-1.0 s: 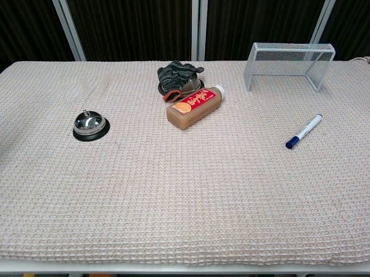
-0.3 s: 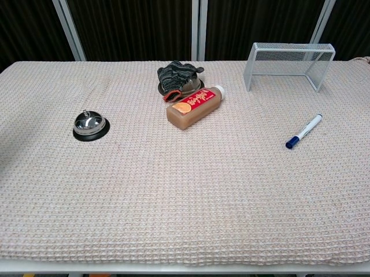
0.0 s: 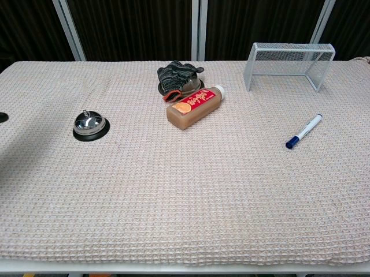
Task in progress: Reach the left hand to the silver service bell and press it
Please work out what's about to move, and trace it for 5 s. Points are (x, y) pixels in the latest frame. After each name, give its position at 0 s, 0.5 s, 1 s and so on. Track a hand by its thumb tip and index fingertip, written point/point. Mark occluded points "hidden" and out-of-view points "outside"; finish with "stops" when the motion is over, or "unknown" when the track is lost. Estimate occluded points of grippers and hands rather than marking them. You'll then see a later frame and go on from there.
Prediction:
left hand: (8, 117)/(13, 56) (78, 136)/(82, 78) (96, 157)/(98, 107) (101, 147)/(100, 96) (102, 144)/(103, 91) (99, 162)/(101, 112) (99, 162)/(100, 111) (102, 154)/(102, 105) (101, 153)/(100, 103) (93, 142)/(90, 90) (86, 117)/(80, 61)

